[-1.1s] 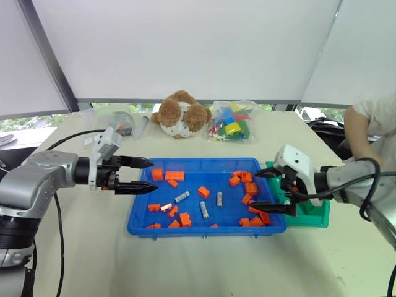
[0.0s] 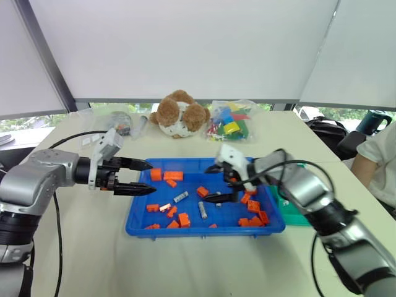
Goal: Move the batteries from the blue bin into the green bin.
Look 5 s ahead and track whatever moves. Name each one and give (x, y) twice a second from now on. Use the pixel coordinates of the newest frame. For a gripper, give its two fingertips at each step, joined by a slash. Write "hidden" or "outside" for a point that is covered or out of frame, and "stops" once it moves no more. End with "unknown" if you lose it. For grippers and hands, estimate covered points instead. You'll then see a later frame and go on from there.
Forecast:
gray battery: (181, 197) (179, 197) (178, 197) (222, 186) (277, 171) (295, 188) hidden hidden hidden hidden (295, 198)
gray battery: (202, 210) (201, 211) (200, 212) (201, 211) (203, 210) (202, 210) (203, 210) (204, 210) (203, 210) (211, 197) (247, 158)
gray battery: (218, 199) (217, 199) (215, 199) (216, 199) (218, 199) (218, 199) (219, 199) hidden hidden hidden (232, 199)
left gripper: (153, 166)/(158, 189) (154, 166)/(158, 191) (152, 168)/(156, 194) (155, 169)/(159, 194) (159, 169)/(163, 194) (164, 169)/(168, 194) stops
right gripper: (204, 171)/(201, 199) (183, 179)/(180, 204) (178, 184)/(176, 208) (223, 177)/(220, 194) (279, 168)/(276, 176) (298, 168)/(291, 183) (251, 172)/(242, 195) (213, 184)/(203, 209) (202, 189)/(194, 216) (211, 185)/(206, 202) (248, 157)/(244, 161)

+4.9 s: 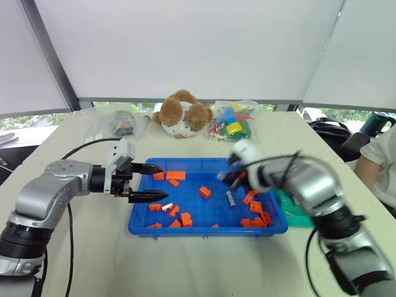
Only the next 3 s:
gray battery: (231, 198) (232, 199) (231, 199) (235, 198) (258, 193) (280, 188) (300, 199)
right gripper: (226, 176)/(222, 181) (243, 162)/(237, 173) (237, 169)/(227, 188) (235, 177)/(224, 200) (258, 179)/(250, 195) (282, 182)/(276, 190) (295, 167)/(285, 189)

